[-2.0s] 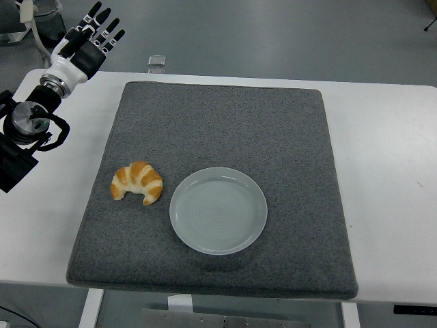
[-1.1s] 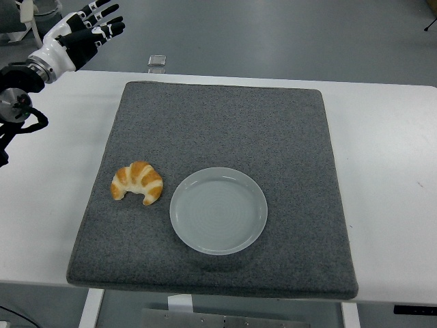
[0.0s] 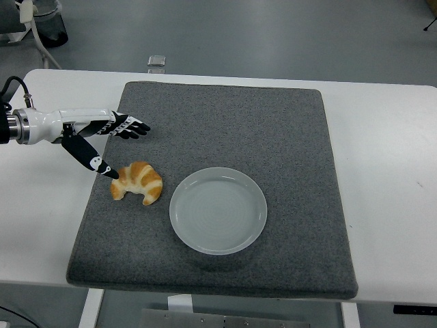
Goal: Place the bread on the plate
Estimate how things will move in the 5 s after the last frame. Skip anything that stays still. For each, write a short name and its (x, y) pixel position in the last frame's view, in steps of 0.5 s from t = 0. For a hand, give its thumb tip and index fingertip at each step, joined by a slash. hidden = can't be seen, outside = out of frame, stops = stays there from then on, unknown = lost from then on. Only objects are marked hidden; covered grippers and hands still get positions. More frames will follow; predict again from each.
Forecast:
croissant: (137, 182) (137, 182) (137, 182) (137, 182) (137, 182) (138, 180) (139, 167) (147, 124) (162, 96) (200, 112) (231, 153)
black and white robot hand: (117, 176)/(150, 128) (126, 184)/(160, 139) (124, 200)/(163, 159) (129, 202)/(169, 164) (133, 203)/(171, 171) (141, 194)/(164, 180) (143, 180)/(165, 168) (152, 137)/(175, 124) (167, 110)/(192, 96) (204, 126)/(232, 115) (232, 166)/(262, 159)

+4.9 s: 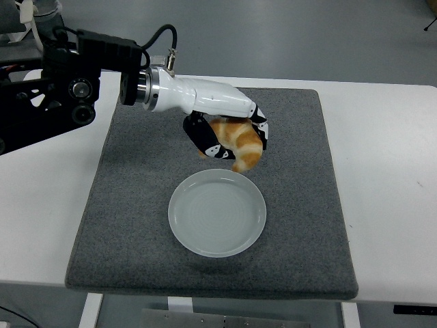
croissant: (233, 143) (224, 190) (213, 208) (211, 209) (209, 209) (206, 210) stops
black and white robot hand: (234, 156)/(265, 148) (226, 202)/(252, 198) (214, 219)/(240, 215) (212, 220)/(237, 216) (210, 220)/(235, 216) (205, 222)/(242, 210) (205, 223)/(260, 197) (220, 201)/(276, 161) (228, 135)/(267, 78) (198, 55)/(215, 14) (147, 9)/(143, 0)

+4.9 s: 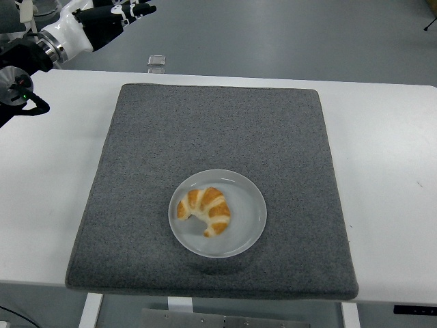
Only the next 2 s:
black and white robot hand: (155, 9)/(153, 0) (109, 9)/(97, 0) (101, 23)/(95, 7) (92, 24)/(86, 9) (98, 23)/(91, 10)

